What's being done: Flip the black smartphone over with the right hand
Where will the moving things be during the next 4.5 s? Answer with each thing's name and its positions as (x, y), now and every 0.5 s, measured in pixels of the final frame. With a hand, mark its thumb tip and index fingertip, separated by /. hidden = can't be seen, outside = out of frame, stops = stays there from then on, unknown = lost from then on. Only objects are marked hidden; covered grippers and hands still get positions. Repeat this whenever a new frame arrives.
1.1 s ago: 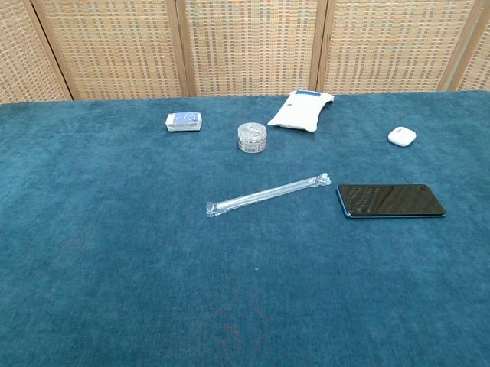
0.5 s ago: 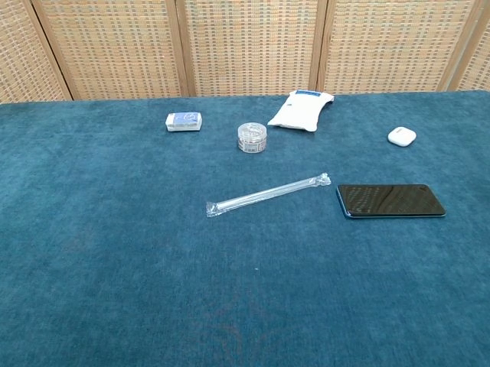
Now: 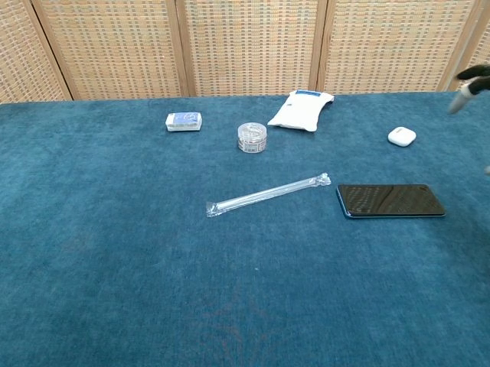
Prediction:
black smartphone with turquoise back: (390, 200) (390, 200) (390, 200) (390, 200) (390, 201) (380, 196) (355, 180) (341, 160) (401, 194) (401, 197)
right robot hand: (485, 171)/(450, 112) (385, 201)/(365, 154) (371, 213)/(354, 171) (366, 218)/(351, 178) (365, 222)/(353, 184) (358, 214)/(347, 177) (338, 191)/(327, 151) (350, 162)/(341, 122) (443, 156)/(424, 93) outside

